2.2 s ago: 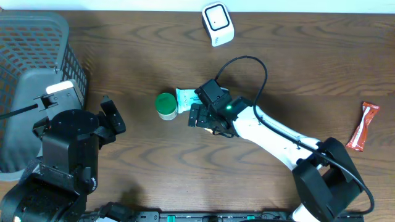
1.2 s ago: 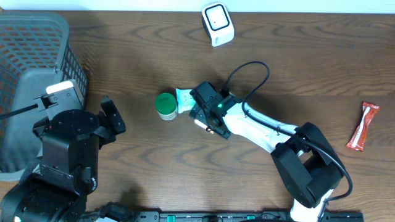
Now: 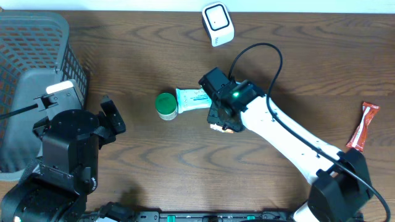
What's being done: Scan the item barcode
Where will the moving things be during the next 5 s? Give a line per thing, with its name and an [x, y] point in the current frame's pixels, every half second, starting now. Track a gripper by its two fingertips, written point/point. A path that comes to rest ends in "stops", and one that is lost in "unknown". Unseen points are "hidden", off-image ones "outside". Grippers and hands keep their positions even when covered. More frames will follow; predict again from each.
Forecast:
small orange packet: [222, 124] hidden hidden hidden [228, 21] [218, 12] hidden hidden hidden hidden [339, 89]
robot's right gripper: [217, 117]/[231, 121] [229, 91]/[244, 95] [233, 56]/[247, 58] [230, 29]/[245, 29] [226, 22]/[239, 23] [214, 9]/[226, 9] [213, 12]/[225, 13] [214, 15]/[226, 16] [227, 36]/[236, 37] [285, 66]/[294, 68] [344, 80]/[353, 87]

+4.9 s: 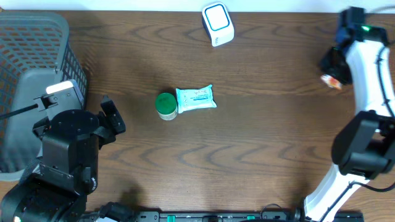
small orange packet: [332, 80] [358, 113] [362, 117] stops
robot's right gripper: [330, 73]/[340, 79] [357, 106]/[365, 115] [361, 97]/[381, 120] [365, 66]/[386, 90] [263, 56]/[291, 64] [220, 70]/[245, 71] [214, 75]/[235, 77] [214, 79]/[234, 80] [215, 75]/[234, 74] [207, 77]/[221, 78] [194, 98]/[205, 100]

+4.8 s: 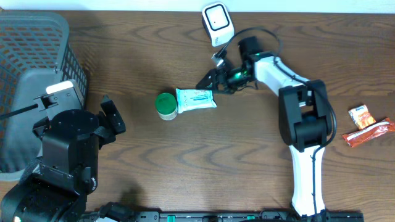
light teal wipes pack: [196, 99] [197, 104] [212, 108] [221, 111] [222, 107] [223, 99] [223, 91] [241, 68] hidden [252, 79] [244, 96]
robot's right gripper: [196, 90]/[207, 93] [202, 103]/[202, 103] [221, 114]/[221, 114] [229, 112]/[229, 112] [229, 111]/[229, 111] [226, 107]/[226, 107] [227, 90]/[227, 89] [254, 60]/[254, 60] [265, 66]/[265, 66] [253, 76]/[253, 76] [245, 97]/[245, 97]

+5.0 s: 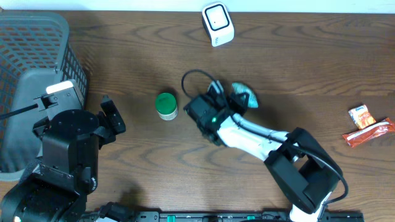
light teal wipes pack: [244, 96] [238, 104] [231, 113] [226, 119] [226, 119] [226, 119] [232, 118] [241, 117] [243, 118] [236, 111] [230, 106]
robot's right gripper: [245, 97]/[245, 97] [210, 143]/[216, 126] [197, 149]/[218, 126] [189, 138]/[196, 131] [188, 125]/[188, 125] [202, 130]/[202, 130] [224, 129]/[224, 129] [247, 120]/[247, 120] [267, 126]/[267, 126] [254, 121]/[254, 121] [236, 115]/[262, 118]

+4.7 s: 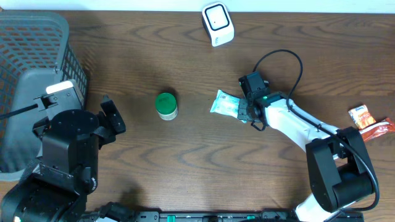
light teal wipes pack: [231, 106] [230, 106] [228, 107] [226, 107] [219, 107] [226, 107] [233, 107] [233, 105] [233, 102] [233, 102] [243, 75]
robot's right gripper: [250, 111]/[251, 111] [232, 112]/[258, 114] [237, 104]/[258, 110] [226, 101]/[240, 112] [231, 111]/[231, 111] [247, 108]/[247, 108] [246, 109]/[246, 109] [244, 110]/[244, 110] [248, 104]/[248, 104] [248, 106]/[248, 106] [258, 80]/[258, 80]

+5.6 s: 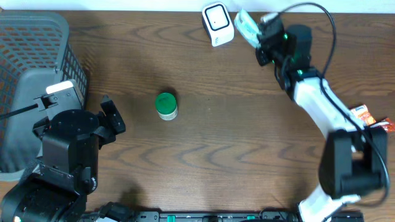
light teal wipes pack: [249, 28] hidden hidden [231, 25] [247, 44] [291, 71] [318, 85] [308, 81] stops
robot's right gripper: [259, 32]/[259, 32] [249, 10]/[249, 10] [237, 22]/[237, 22] [226, 38]/[226, 38] [245, 46]/[245, 46] [306, 62]/[306, 62] [352, 91]/[352, 91] [325, 81]/[352, 89] [291, 71]/[318, 61] [289, 82]/[312, 70] [300, 79]/[310, 75]

